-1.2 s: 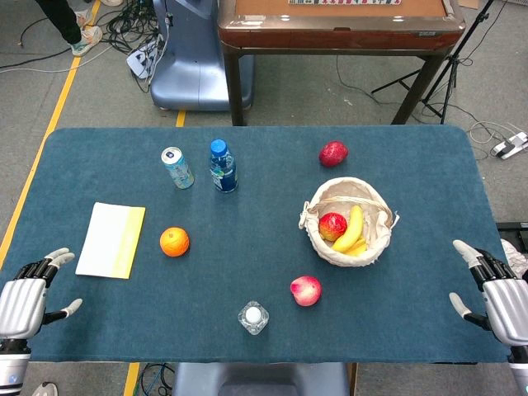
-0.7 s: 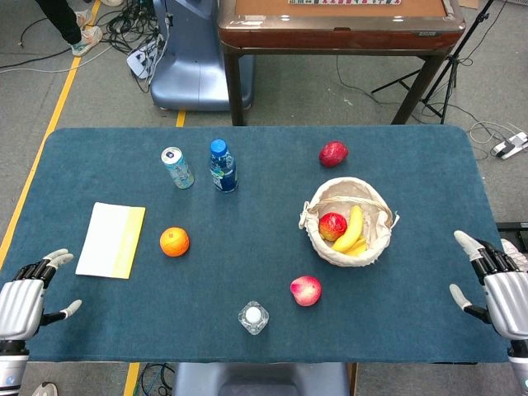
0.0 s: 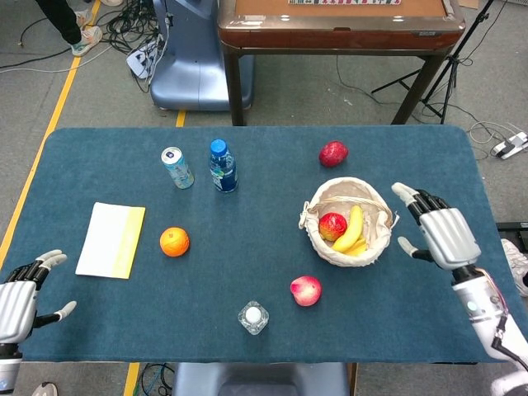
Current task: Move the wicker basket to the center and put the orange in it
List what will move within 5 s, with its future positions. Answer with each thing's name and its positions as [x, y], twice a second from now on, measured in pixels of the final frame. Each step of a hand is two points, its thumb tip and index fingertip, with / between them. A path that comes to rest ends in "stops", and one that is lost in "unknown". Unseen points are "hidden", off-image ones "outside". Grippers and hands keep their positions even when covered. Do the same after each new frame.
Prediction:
cloth-lined wicker basket: [348, 221] [349, 221] [344, 222] [312, 221] [274, 217] [260, 222] stops
red-yellow apple: [332, 226] [334, 226] [330, 227] [298, 229] [262, 227] [249, 231] [252, 229] stops
yellow bananas: [351, 233] [352, 234] [349, 236] [320, 236] [282, 233] [269, 235] [274, 230] stops
left robot hand: [74, 303]/[65, 257] [71, 306]/[61, 259] [69, 307]/[58, 261] [65, 307]/[54, 261] [59, 307]/[47, 261] [55, 307]/[43, 262] [56, 303]/[44, 257] [87, 292]/[85, 244] [124, 281]/[132, 231] [151, 271]/[163, 223] [163, 260]/[171, 220]
right robot hand: [400, 238]/[394, 186] [359, 217]/[352, 177] [337, 214]/[339, 196] [301, 209]/[302, 190] [258, 210]/[256, 190] [239, 214]/[232, 191] [249, 214]/[228, 173] [305, 214]/[290, 169] [363, 219]/[355, 172] [389, 233]/[384, 186] [397, 236]/[393, 189]

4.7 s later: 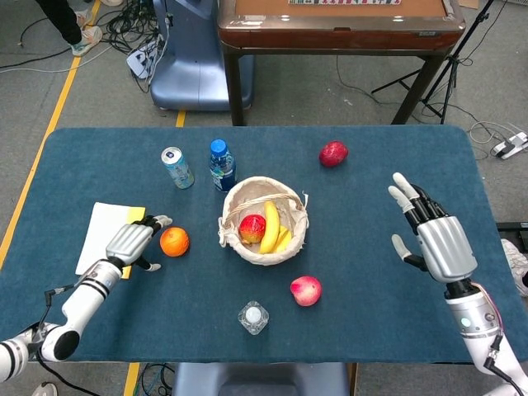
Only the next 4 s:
orange: [174, 242] [174, 237] [175, 230] [194, 243] [219, 251] [234, 247] [241, 239] [246, 223] [247, 203]
left robot hand: [159, 266]/[171, 221] [167, 255]/[172, 220] [169, 246]/[173, 214] [186, 260]/[192, 224] [210, 267]/[218, 231] [226, 264]/[232, 227] [232, 256]/[237, 220] [222, 251]/[230, 210] [166, 251]/[172, 209]
right robot hand: [394, 237]/[390, 189] [399, 236]/[396, 188] [397, 237]/[394, 189] [399, 237]/[398, 189] [399, 238]/[396, 190] [399, 238]/[397, 190] [401, 238]/[399, 190] [401, 238]/[399, 190] [405, 241]/[402, 193]

